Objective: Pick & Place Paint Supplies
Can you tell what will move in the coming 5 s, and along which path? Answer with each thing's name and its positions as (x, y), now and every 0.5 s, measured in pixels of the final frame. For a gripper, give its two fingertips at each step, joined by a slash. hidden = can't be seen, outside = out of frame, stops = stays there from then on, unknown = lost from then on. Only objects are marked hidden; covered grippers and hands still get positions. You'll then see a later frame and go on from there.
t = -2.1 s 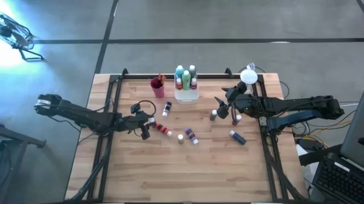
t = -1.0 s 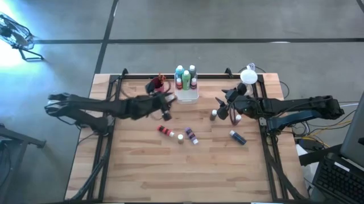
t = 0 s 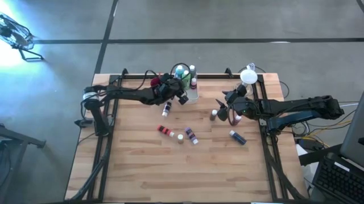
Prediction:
robot's left gripper: (182, 82)/(184, 85) (178, 82)/(181, 85) (178, 83)/(181, 85) (178, 79)/(184, 85) (179, 78)/(185, 85) (166, 101)/(171, 109) (158, 106)/(162, 114) stops
robot's right gripper: (216, 100)/(222, 93) (216, 101)/(222, 93) (216, 101)/(223, 93) (216, 101)/(223, 93) (217, 101)/(222, 94) (217, 101)/(222, 94) (212, 97)/(220, 89) (210, 100)/(215, 94) (210, 108)/(214, 100) (211, 119)/(216, 111) (211, 116)/(216, 108)

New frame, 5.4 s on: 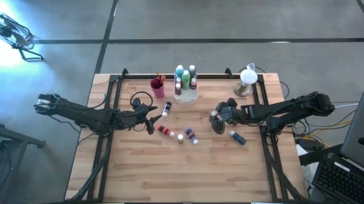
dark gray paint bottle: (213, 116) (213, 116) (213, 116) (213, 116) (213, 116) (212, 115) (206, 110) (199, 102) (192, 93) (189, 90) (190, 89)
robot's right gripper: (211, 117)/(215, 110) (214, 118)/(219, 110) (212, 118)/(217, 110) (211, 117)/(215, 109) (211, 116)/(215, 109) (212, 114)/(215, 110) (206, 108)/(207, 105) (197, 88)/(199, 85) (187, 88)/(188, 85) stops

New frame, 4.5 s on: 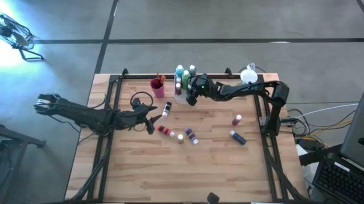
dark navy paint bottle with label: (167, 109) (167, 109) (167, 109) (167, 109) (167, 109) (167, 109) (167, 109) (167, 109) (166, 109) (163, 111) (169, 122)
robot's left gripper: (157, 107)/(162, 115) (157, 107)/(162, 114) (157, 107)/(162, 114) (157, 106)/(162, 114) (156, 106)/(161, 112) (165, 108)/(171, 113) (164, 111)/(171, 115) (162, 111)/(169, 115) (164, 111)/(168, 114) (155, 113)/(159, 116) (163, 116)/(164, 120)
robot's right gripper: (188, 88)/(190, 86) (189, 88)/(191, 84) (188, 87)/(192, 80) (191, 90)/(194, 84) (199, 104)/(201, 98) (201, 98)/(204, 93) (202, 98)/(205, 92) (204, 97)/(207, 92) (204, 97)/(208, 91) (206, 97)/(209, 92) (198, 111)/(199, 106)

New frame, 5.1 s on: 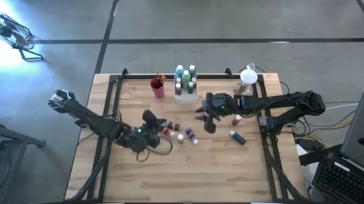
dark navy paint bottle with label: (171, 125) (176, 122) (183, 120) (186, 117) (193, 109) (200, 105) (202, 107) (201, 109) (200, 111) stops
robot's left gripper: (166, 119)/(166, 123) (172, 118)/(169, 118) (181, 115)/(178, 114) (185, 113)/(182, 112) (184, 112)/(181, 113) (178, 106)/(180, 115) (184, 107)/(183, 117) (185, 103)/(186, 113) (194, 103)/(195, 114) (196, 102)/(196, 112) (197, 101)/(197, 111)
robot's right gripper: (195, 117)/(196, 112) (192, 124)/(191, 118) (190, 126)/(189, 118) (188, 125)/(187, 118) (191, 119)/(191, 115) (201, 110)/(202, 106) (197, 110)/(198, 106) (196, 112)/(196, 108) (196, 115)/(196, 111) stops

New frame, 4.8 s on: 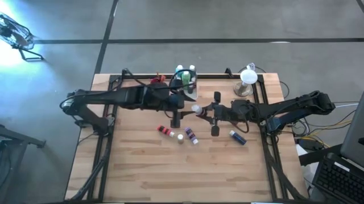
dark navy paint bottle with label: (199, 111) (199, 112) (199, 113) (199, 114) (198, 115) (198, 114) (198, 114) (197, 106) (195, 95) hidden hidden
robot's left gripper: (195, 99)/(195, 109) (197, 101)/(197, 111) (196, 105)/(195, 115) (197, 105)/(195, 116) (198, 108)/(196, 118) (198, 108)/(197, 116) (198, 109)/(197, 115) (195, 103)/(195, 109) (192, 84)/(194, 89) (188, 83)/(191, 86) (183, 82)/(186, 85)
robot's right gripper: (196, 116)/(197, 111) (197, 116)/(197, 112) (196, 117)/(197, 112) (196, 119)/(197, 114) (196, 118)/(197, 114) (197, 119)/(197, 114) (197, 119)/(197, 114) (198, 117)/(199, 107) (209, 104)/(215, 95) (214, 101)/(220, 94) (214, 102)/(221, 94)

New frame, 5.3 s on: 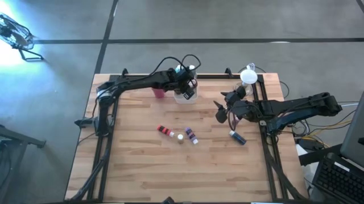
robot's left gripper: (182, 82)/(185, 85) (184, 83)/(187, 86) (182, 83)/(185, 86) (183, 83)/(186, 86) (182, 82)/(187, 86) (186, 77)/(190, 82) (180, 86)/(184, 92) (168, 103)/(171, 110) (165, 110)/(167, 116) (166, 114)/(167, 120) (166, 113)/(167, 120)
robot's right gripper: (214, 101)/(221, 94) (215, 101)/(221, 94) (214, 101)/(221, 93) (215, 101)/(221, 94) (214, 101)/(221, 93) (215, 101)/(221, 94) (216, 103)/(222, 96) (225, 113)/(230, 105) (233, 120)/(239, 112) (238, 119)/(245, 111) (236, 122)/(242, 114)

